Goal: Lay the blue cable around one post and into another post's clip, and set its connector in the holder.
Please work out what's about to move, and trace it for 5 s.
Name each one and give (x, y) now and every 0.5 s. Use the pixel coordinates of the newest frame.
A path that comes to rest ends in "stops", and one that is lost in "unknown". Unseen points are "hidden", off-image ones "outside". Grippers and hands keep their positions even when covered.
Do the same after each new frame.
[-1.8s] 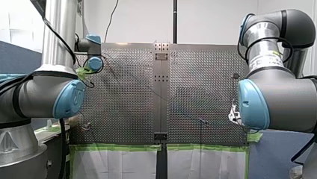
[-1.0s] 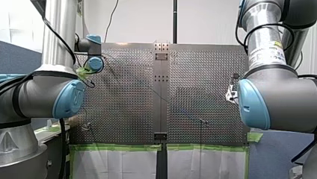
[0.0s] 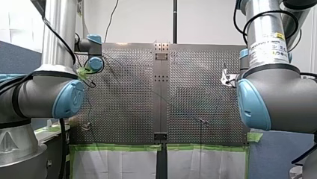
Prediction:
robot's right gripper: (234, 83) (235, 80) (235, 76) stops

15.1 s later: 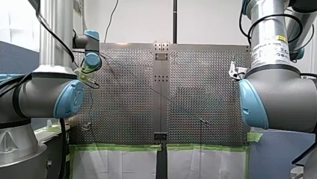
robot's left gripper: (93, 64) (93, 63) (88, 54) (87, 42) (91, 39) (94, 36) (99, 43) (101, 39) (106, 41) (105, 42) (102, 41)

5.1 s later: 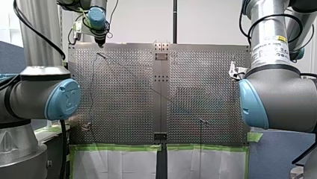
robot's left gripper: (102, 41) (101, 46) (100, 45) (98, 46) (96, 46) (96, 46) (96, 46) (96, 45) (96, 45) (102, 50) (115, 61)

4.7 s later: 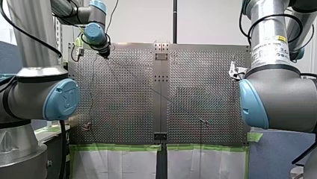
robot's left gripper: (107, 53) (120, 69) (124, 87) (123, 106) (121, 121) (128, 123) (147, 115) (149, 109) (147, 106) stops

